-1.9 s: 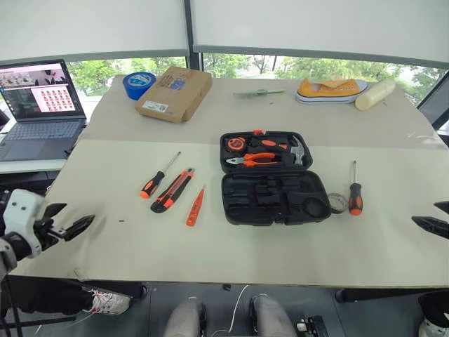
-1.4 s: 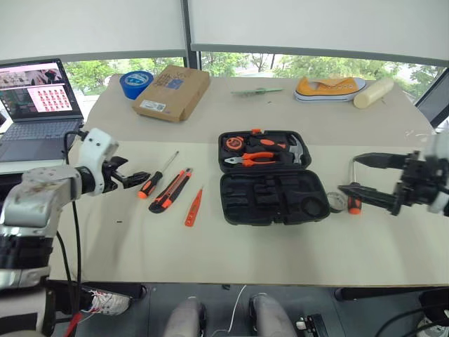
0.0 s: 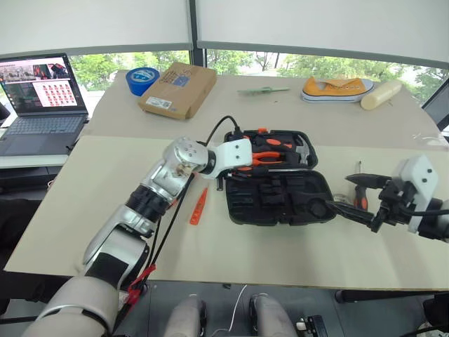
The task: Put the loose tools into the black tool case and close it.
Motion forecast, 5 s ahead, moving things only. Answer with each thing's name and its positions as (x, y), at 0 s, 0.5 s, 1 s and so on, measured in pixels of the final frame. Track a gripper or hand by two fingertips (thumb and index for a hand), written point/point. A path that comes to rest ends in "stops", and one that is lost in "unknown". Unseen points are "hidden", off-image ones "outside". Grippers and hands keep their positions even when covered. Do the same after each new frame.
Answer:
black and orange screwdriver: (264, 173) (270, 181) (270, 185) (270, 184) (269, 182) stops
left gripper: (248, 169)/(250, 178) (262, 178)/(261, 186) (267, 180)/(265, 189) (267, 180)/(265, 189) (267, 179)/(265, 188) (267, 177)/(266, 187) (267, 177)/(266, 183) (267, 178)/(266, 183) (237, 168)/(238, 187) (221, 168)/(225, 198) (223, 171)/(229, 203)
right gripper: (344, 178)/(325, 202) (350, 177)/(328, 200) (350, 177)/(327, 200) (350, 177)/(326, 199) (348, 177)/(325, 198) (347, 177)/(323, 198) (347, 177)/(323, 198) (348, 179)/(323, 199) (383, 195)/(353, 208) (397, 203)/(365, 207) (388, 204)/(359, 206)

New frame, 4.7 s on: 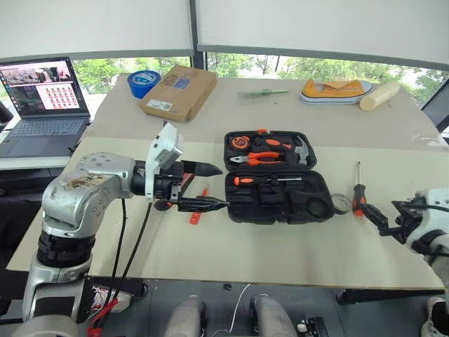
black and orange screwdriver: (360, 192) (361, 192) (360, 192) (366, 173) (279, 180) (287, 181) (287, 183) (285, 185) stops
left gripper: (223, 172)/(229, 204) (222, 171)/(229, 203) (224, 168)/(230, 201) (218, 169)/(224, 201) (217, 176)/(220, 209) (218, 176)/(221, 208) (217, 174)/(221, 206) (219, 173)/(222, 205) (219, 171)/(222, 204) (216, 170)/(220, 201) (172, 179)/(189, 204)
right gripper: (391, 201)/(360, 204) (385, 206)/(358, 208) (372, 200)/(356, 206) (382, 185)/(369, 191) (302, 175)/(302, 187) (310, 173)/(309, 187) (307, 176)/(309, 191) (293, 159)/(290, 177) (281, 180)/(279, 185) (279, 180)/(278, 186) (283, 147)/(280, 159)
human hand: outside outside outside outside outside (1, 136)/(7, 131) (19, 141)/(22, 129) outside outside (6, 152)/(15, 144) (1, 154)/(11, 146)

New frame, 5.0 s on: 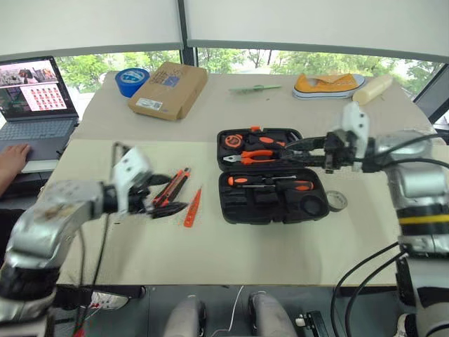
orange voltage tester pen: (197, 208) (197, 208) (197, 208) (197, 208) (203, 206) (220, 199) (242, 192) (257, 192) stops
left gripper: (172, 179)/(189, 204) (127, 191)/(147, 215) (188, 190)/(201, 199) (192, 197)/(212, 212) (199, 201)/(205, 209) (216, 194)/(220, 203) (237, 187)/(238, 196) (253, 187)/(253, 197) (256, 189)/(255, 198) (257, 189)/(256, 199) (251, 171)/(253, 179)
right gripper: (283, 147)/(280, 159) (276, 164)/(271, 199) (274, 167)/(266, 201) (276, 172)/(265, 205) (277, 172)/(266, 205) (283, 179)/(272, 211) (290, 188)/(280, 219) (295, 193)/(284, 223) (295, 191)/(283, 219) stops
human hand: (1, 154)/(11, 146) (21, 146)/(32, 138) (9, 150)/(18, 141) (12, 149)/(20, 140) (18, 146)/(27, 138) outside outside outside outside outside outside

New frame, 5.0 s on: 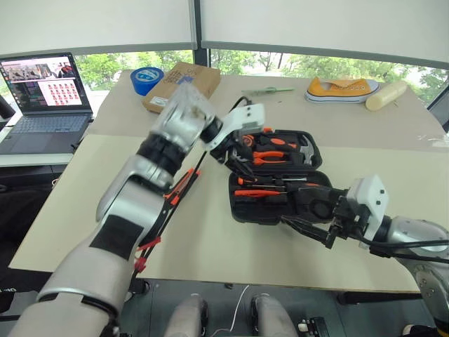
orange and black utility knife: (174, 190) (174, 190) hidden hidden hidden hidden (177, 189) (180, 188) (179, 187) (187, 188) (231, 197)
left gripper: (251, 171)/(253, 179) (259, 188)/(260, 192) (262, 188)/(262, 192) (265, 188)/(265, 192) (264, 188)/(264, 191) (247, 172)/(248, 177) (178, 164)/(189, 176) (122, 185)/(142, 202) (153, 186)/(167, 199) (181, 188)/(189, 198) (220, 195)/(224, 206)
right gripper: (293, 190)/(281, 218) (296, 188)/(283, 216) (296, 189)/(284, 216) (297, 190)/(284, 216) (297, 189)/(284, 215) (296, 186)/(282, 211) (289, 180)/(276, 207) (279, 181)/(269, 211) (276, 186)/(265, 217) (279, 191)/(267, 222) (298, 196)/(284, 224)

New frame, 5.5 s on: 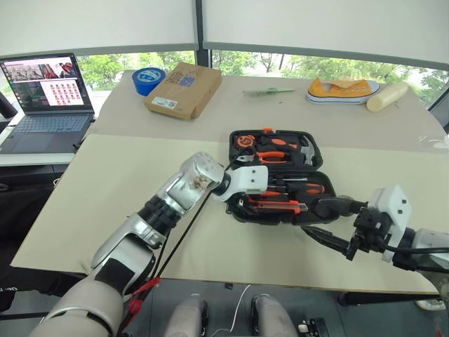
left gripper: (260, 201)/(258, 213) (267, 193)/(267, 220) (266, 183)/(267, 208) (267, 194)/(268, 210) (269, 206)/(269, 212) (272, 207)/(272, 212) (280, 206)/(279, 211) (277, 202)/(277, 206) (271, 196)/(271, 200) (269, 199)/(270, 203) (267, 195)/(269, 201)

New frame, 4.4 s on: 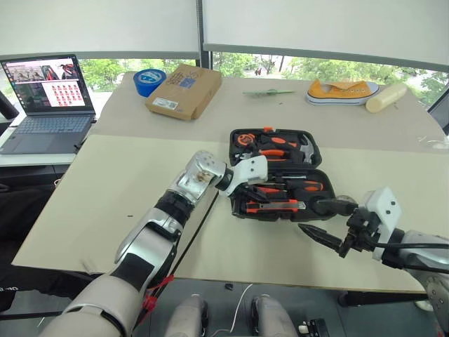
black and orange screwdriver: (268, 178) (268, 178) (268, 178) (268, 178) (268, 178) (268, 178) (268, 178) (268, 178) (268, 178) (268, 184) (267, 199)
black and orange screwdriver: (289, 185) (289, 185) (289, 185) (289, 185) (289, 185) (289, 185) (289, 185) (289, 185) (289, 185) (289, 191) (290, 207)
orange voltage tester pen: (257, 190) (257, 190) (257, 190) (257, 190) (257, 190) (257, 190) (257, 190) (257, 190) (257, 190) (257, 197) (256, 214)
orange and black utility knife: (272, 206) (273, 207) (269, 206) (269, 206) (269, 206) (269, 206) (269, 206) (269, 206) (269, 206) (269, 213) (268, 232)
black tape roll: (340, 204) (340, 204) (341, 203) (347, 203) (348, 205) (343, 209) (330, 205) (322, 205) (321, 205) (322, 212) (324, 231)
black tool case: (279, 176) (279, 176) (279, 176) (279, 176) (279, 176) (279, 176) (279, 176) (279, 176) (279, 176) (279, 181) (280, 196)
left gripper: (269, 199)/(269, 203) (268, 197)/(270, 202) (257, 189)/(260, 200) (234, 183)/(236, 211) (220, 180)/(221, 217) (221, 179)/(222, 216) (223, 180)/(224, 217) (224, 179)/(224, 215) (220, 183)/(221, 198) (225, 189)/(226, 192) (223, 208)/(224, 212)
right gripper: (316, 202)/(297, 224) (317, 204)/(299, 226) (323, 205)/(306, 226) (337, 203)/(322, 224) (343, 204)/(333, 218) (338, 209)/(331, 214) (325, 206)/(319, 211) (321, 200)/(310, 214) (338, 191)/(332, 199) (337, 191)/(336, 194) (335, 207)/(335, 212)

